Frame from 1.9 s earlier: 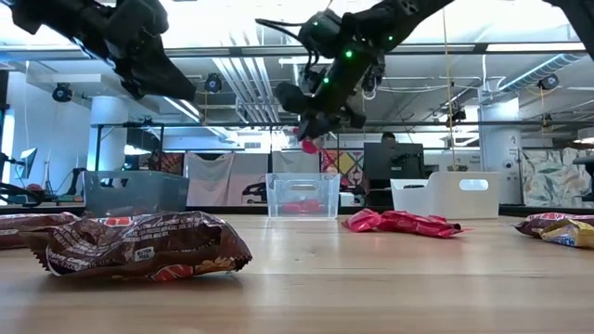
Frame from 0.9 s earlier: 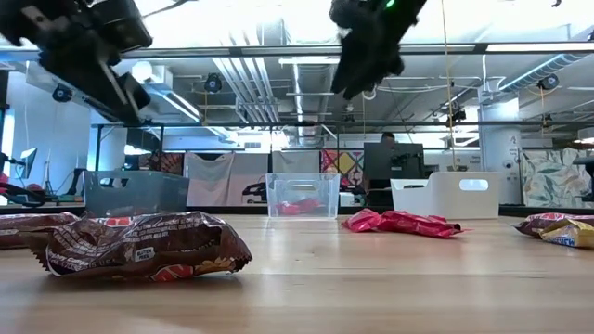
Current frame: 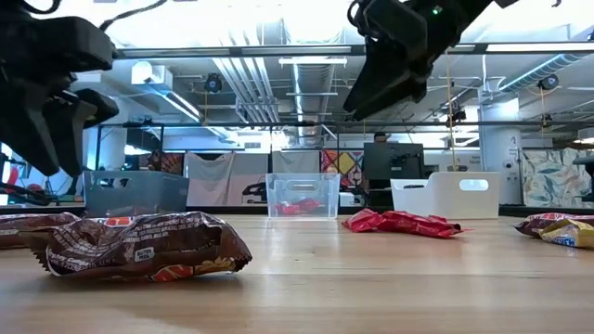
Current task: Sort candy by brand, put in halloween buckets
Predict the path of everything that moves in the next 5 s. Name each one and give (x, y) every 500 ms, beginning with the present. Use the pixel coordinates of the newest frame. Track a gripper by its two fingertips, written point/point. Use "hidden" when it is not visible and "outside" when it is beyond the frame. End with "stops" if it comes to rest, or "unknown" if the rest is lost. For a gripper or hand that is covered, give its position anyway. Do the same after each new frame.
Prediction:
yellow candy packet: hidden hidden hidden hidden (153, 89) (136, 121) hidden hidden hidden hidden hidden
robot's left gripper: (75, 173)/(56, 173) (88, 210)/(71, 214) (88, 238)/(79, 242) (102, 189)/(101, 190) (156, 72)/(156, 72) (138, 140)/(138, 140) (140, 159)/(143, 160) (146, 150)/(153, 152) (190, 88)/(192, 83) (187, 63)/(188, 58) (190, 69)/(190, 65)
robot's right gripper: (345, 110)/(354, 118) (342, 109)/(350, 117) (338, 105)/(347, 114) (336, 102)/(344, 112) (328, 94)/(336, 104) (328, 94)/(336, 103) (328, 94)/(337, 104) (332, 93)/(342, 106) (422, 123)/(441, 136) outside outside

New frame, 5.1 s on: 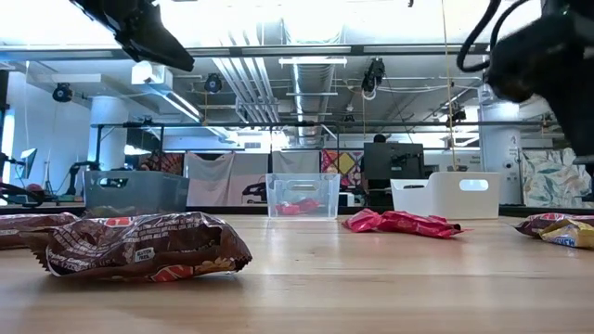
brown candy packet: (560, 225) (560, 225) (564, 225) (557, 204) (473, 134) (439, 135) hidden hidden hidden hidden hidden
robot's left gripper: (191, 68)/(192, 64) (196, 65)/(197, 61) (197, 67)/(197, 63) (199, 73)/(200, 69) (205, 72)/(206, 69) (204, 72)/(206, 68) (206, 77)/(206, 72) (197, 79)/(194, 69) (162, 104)/(155, 90) (170, 196)/(174, 191) (195, 208)/(203, 205)
robot's right gripper: outside (541, 218)/(570, 216) (529, 243)/(551, 238) (529, 229)/(533, 229) (442, 130)/(445, 130) (421, 128)/(424, 127) (426, 160)/(435, 154) (408, 140)/(422, 135) (378, 110)/(393, 109) (376, 90)/(393, 92) (372, 94)/(390, 96)

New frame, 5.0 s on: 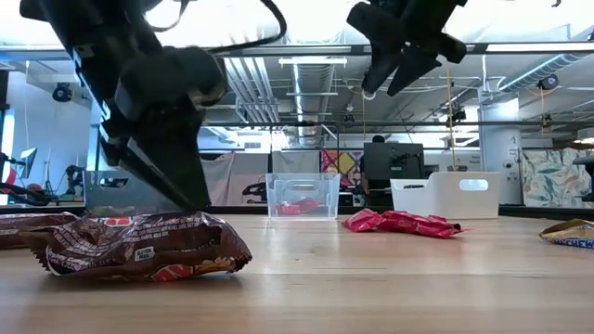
small red candy packet: hidden hidden hidden hidden hidden (159, 149) (153, 166) (155, 169) hidden hidden hidden
robot's left gripper: (195, 208)/(203, 205) (180, 218)/(193, 218) (173, 235)/(186, 238) (178, 227)/(179, 227) (174, 156)/(175, 157) (157, 149)/(159, 151) (152, 161)/(158, 165) (167, 154)/(176, 158) (195, 124)/(202, 123) (203, 122)/(208, 120) (207, 141)/(212, 142)
robot's right gripper: (372, 94)/(390, 96) (372, 98)/(390, 99) (372, 97)/(390, 99) (372, 98)/(390, 99) (371, 97)/(389, 99) (370, 97)/(388, 99) (370, 97)/(388, 99) (370, 97)/(388, 99) (378, 111)/(395, 111) (382, 119)/(400, 119) (380, 123)/(398, 124)

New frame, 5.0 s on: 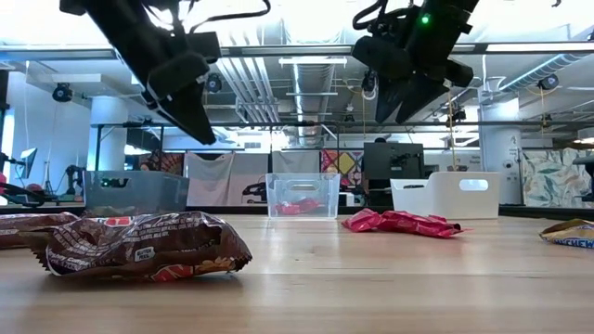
flat pink candy packet: (405, 222) (405, 222) (405, 222) (405, 222) (405, 222) (405, 222) (405, 222) (404, 222) (403, 223) (402, 222) (376, 192)
robot's left gripper: (207, 141)/(212, 142) (208, 142)/(213, 143) (210, 141)/(216, 141) (213, 139)/(219, 138) (214, 139)/(220, 138) (215, 138)/(221, 137) (217, 136)/(222, 136) (217, 136)/(222, 136) (218, 135)/(222, 136) (220, 134)/(225, 134) (222, 133)/(227, 132)
robot's right gripper: (380, 123)/(398, 124) (387, 130)/(404, 133) (400, 133)/(416, 141) (402, 160)/(415, 162) (408, 166)/(414, 165) (444, 206)/(436, 199) (419, 224)/(411, 215) (411, 213)/(403, 209) (434, 237)/(423, 231) (427, 241)/(423, 239) (412, 205)/(410, 204)

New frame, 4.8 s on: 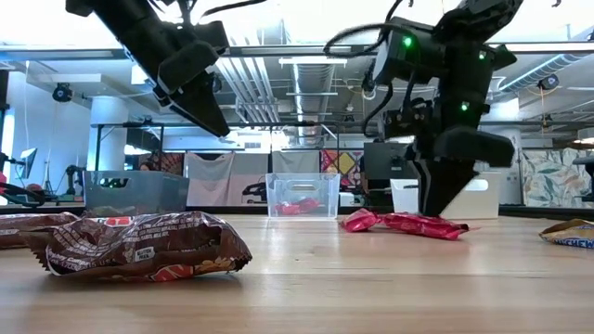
flat pink candy packet: (400, 220) (339, 149) (314, 148) (313, 172) (312, 187) (311, 202) (310, 210) stops
brown candy packet: (33, 230) (33, 230) (33, 230) (33, 230) (33, 230) (33, 230) (33, 230) (33, 230) (32, 227) (51, 212) (116, 140)
robot's left gripper: (221, 133)/(226, 133) (221, 127)/(226, 127) (204, 94)/(204, 87) (193, 84)/(191, 73) (190, 81)/(188, 69) (167, 92)/(161, 77) (82, 145)/(63, 133) (79, 188)/(58, 189) (44, 230)/(9, 243) (52, 225)/(45, 228) (152, 134)/(152, 134)
robot's right gripper: (424, 224)/(422, 222) (353, 157)/(354, 156) (316, 148)/(319, 148) (319, 175)/(323, 175) (320, 173)/(324, 173) (308, 165)/(319, 166) (314, 135)/(325, 136) (313, 120)/(324, 123) (317, 125)/(329, 127) (317, 125)/(329, 128) (268, 105)/(274, 114)

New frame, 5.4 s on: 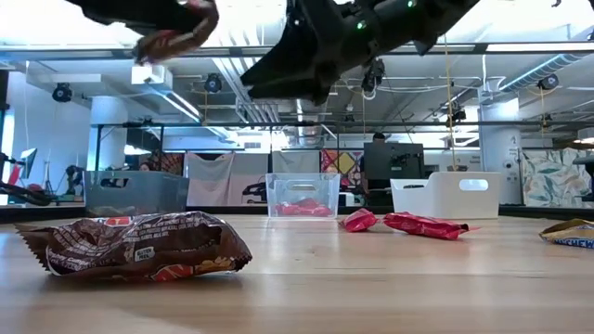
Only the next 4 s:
brown candy packet: (180, 32) (198, 53) (216, 68) (219, 70) (243, 92) (362, 119) hidden hidden hidden
robot's left gripper: (200, 25)/(199, 25) (216, 57)/(216, 57) (233, 47)/(233, 47) (236, 53)/(236, 53) (230, 69)/(230, 67) (225, 82)/(225, 80) (227, 67)/(227, 64) (201, 100)/(195, 103) (170, 94)/(158, 94)
robot's right gripper: (241, 80)/(248, 92) (231, 39)/(239, 58) (223, 32)/(232, 53) (226, 37)/(231, 48) (230, 45)/(230, 46) (386, 94)/(386, 94) (429, 151)/(432, 150) (407, 146)/(420, 144) (451, 124)/(465, 137)

